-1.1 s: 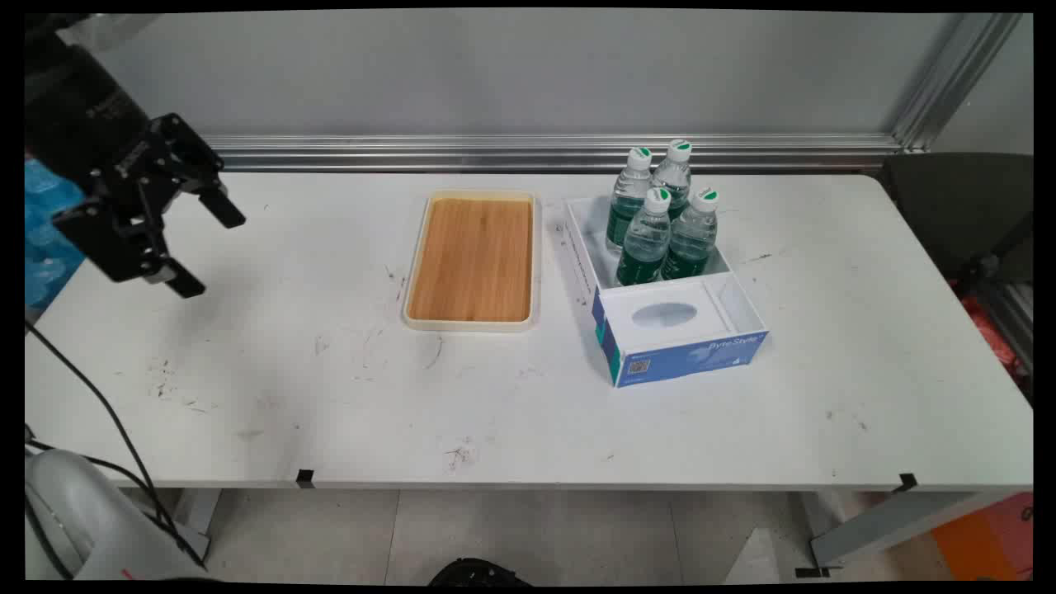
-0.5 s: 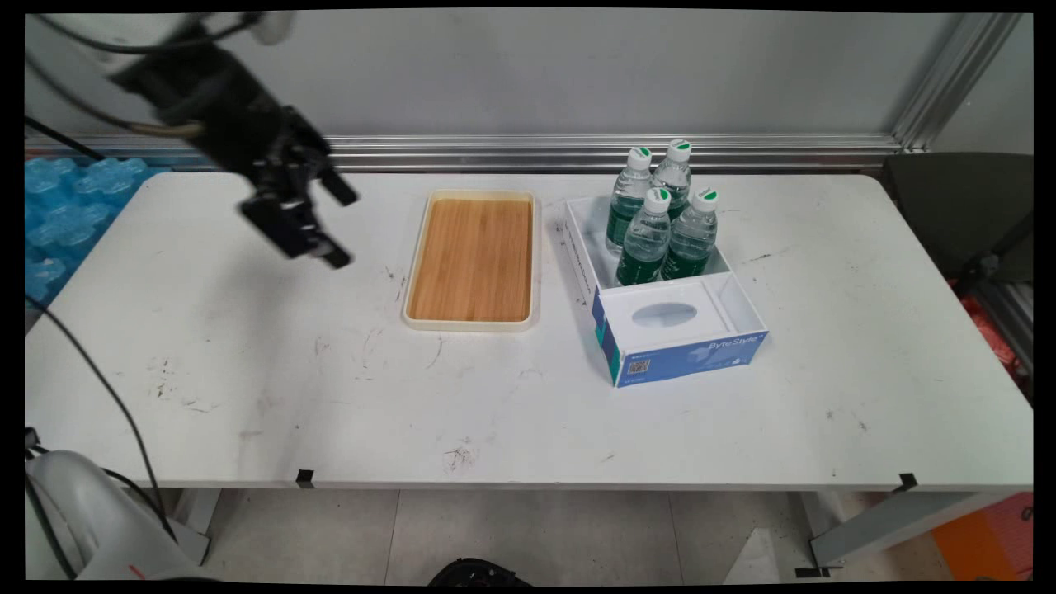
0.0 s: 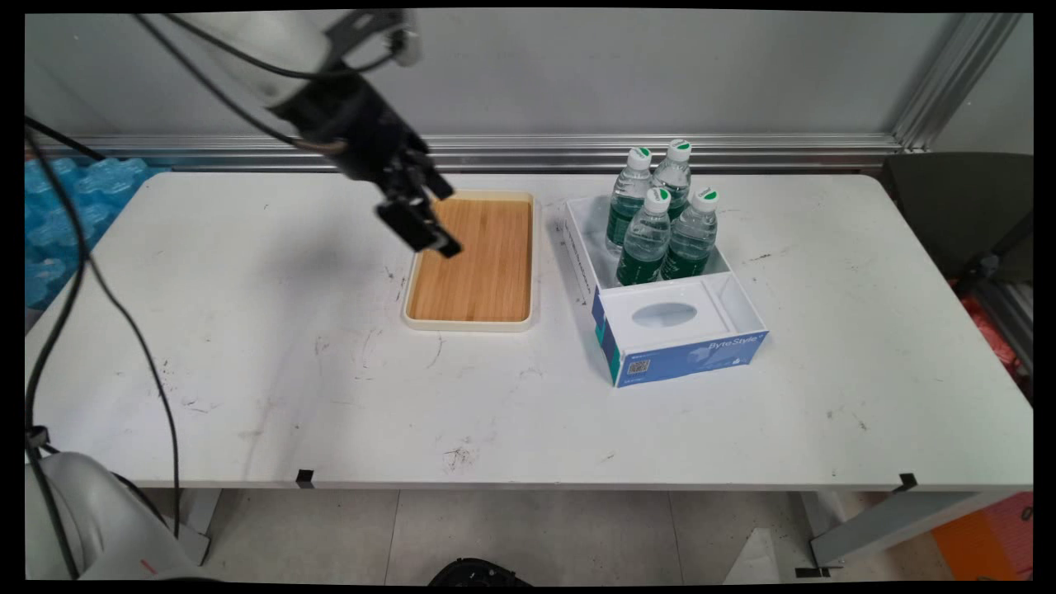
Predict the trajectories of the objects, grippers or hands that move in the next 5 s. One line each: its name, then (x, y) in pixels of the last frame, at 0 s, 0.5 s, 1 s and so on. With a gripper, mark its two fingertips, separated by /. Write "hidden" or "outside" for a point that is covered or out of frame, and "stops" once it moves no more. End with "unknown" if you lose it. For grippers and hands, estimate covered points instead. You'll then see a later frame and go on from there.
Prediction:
green-label water bottle: (645, 244) (645, 244) (645, 244) (645, 244) (645, 244) (645, 244) (643, 240) (638, 225) (628, 184) (560, 160) (477, 150)
robot gripper: (454, 252)/(447, 195) (539, 248)/(523, 195) (587, 247)/(572, 197) (615, 250)/(601, 201) (638, 256)/(625, 208) (653, 263)/(643, 219) (656, 256)/(649, 230) (651, 239)/(644, 213) (641, 199)/(635, 174) (575, 176)/(569, 151) (490, 167)/(487, 142)

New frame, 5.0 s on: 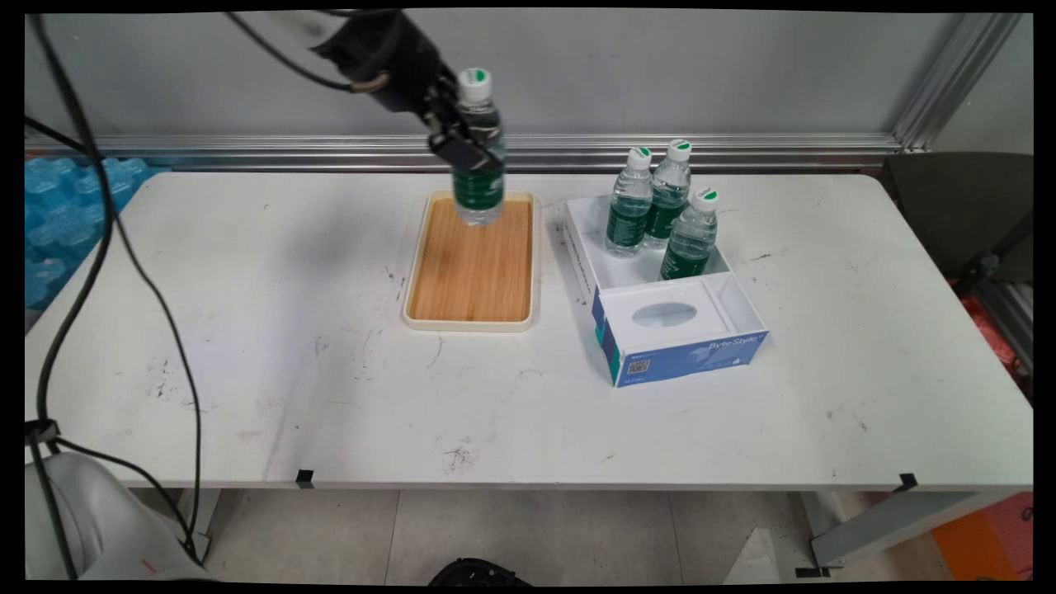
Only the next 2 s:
green-label water bottle: (477, 150) (443, 175) (452, 219) (476, 241) (495, 254)
robot gripper: (490, 167)/(487, 142) (456, 194)/(457, 168) (466, 234)/(467, 209) (488, 255)/(489, 230) (507, 269)/(507, 243)

